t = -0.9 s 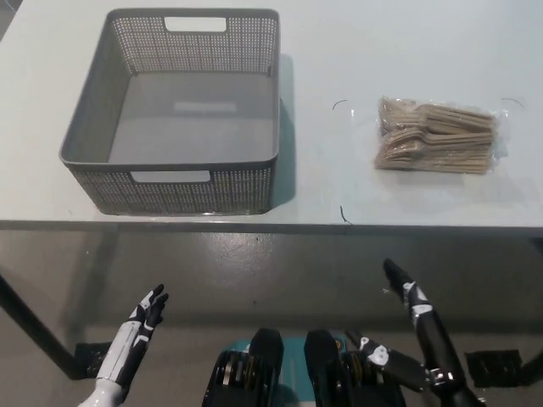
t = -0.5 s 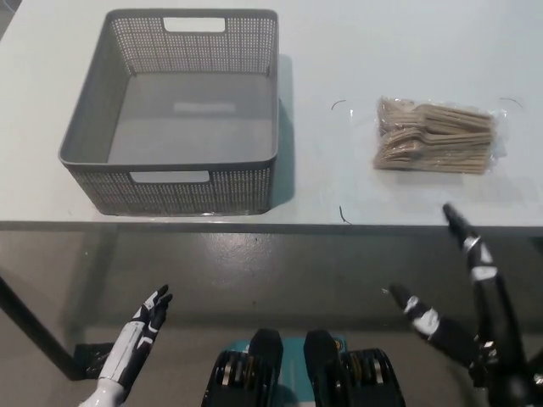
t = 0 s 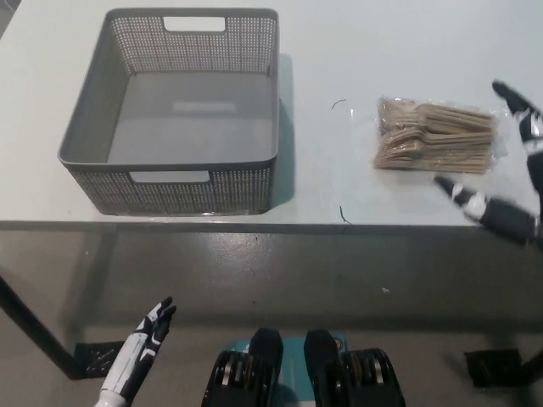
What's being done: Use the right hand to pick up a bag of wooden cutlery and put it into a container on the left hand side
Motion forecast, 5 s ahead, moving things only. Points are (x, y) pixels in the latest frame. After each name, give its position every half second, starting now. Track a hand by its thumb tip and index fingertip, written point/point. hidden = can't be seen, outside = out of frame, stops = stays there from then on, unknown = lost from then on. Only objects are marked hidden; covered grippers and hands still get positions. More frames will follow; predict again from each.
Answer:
clear bag of wooden cutlery: (437, 137) (437, 137) (437, 137) (437, 137) (437, 137) (434, 137) (428, 138) (417, 131) (407, 122) (405, 88) (388, 38)
left hand: (170, 315)/(171, 298) (172, 322)/(173, 305) (176, 323)/(178, 304) (180, 326)/(183, 304) (183, 331)/(187, 307) (186, 332)/(189, 308) (189, 332)/(193, 308) (198, 327)/(201, 302) (204, 324)/(207, 298) (204, 319)/(208, 293) (205, 319)/(208, 293)
right hand: (437, 179)/(495, 84) (436, 82)/(471, 18) (435, 86)/(452, 30) (447, 116)/(453, 64) (464, 141)/(467, 97) (455, 165)/(467, 117) (441, 160)/(451, 113) (432, 150)/(437, 105) (421, 142)/(424, 94) (418, 101)/(426, 60) (400, 45)/(421, 11)

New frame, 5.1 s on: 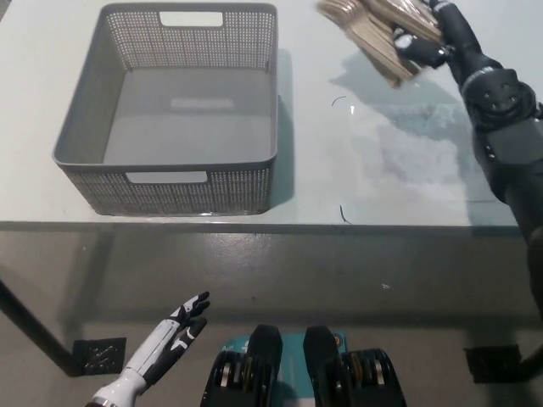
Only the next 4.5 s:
clear bag of wooden cutlery: (384, 28) (272, 15) (172, 24) (175, 95) (176, 119) (176, 125) stops
left hand: (205, 320)/(208, 293) (207, 325)/(210, 298) (209, 327)/(211, 301) (210, 326)/(212, 299) (212, 321)/(214, 294) (211, 319)/(213, 292) (198, 314)/(202, 287) (181, 304)/(187, 280) (171, 303)/(176, 283) (165, 302)/(170, 282)
right hand: (396, 33)/(419, 0) (281, 13)/(305, 0) (192, 21)/(216, 0) (175, 23)/(205, 0) (198, 7)/(238, 0) (267, 37)/(314, 0) (360, 173)/(413, 97) (397, 298)/(447, 225) (388, 332)/(430, 270) (383, 331)/(423, 267)

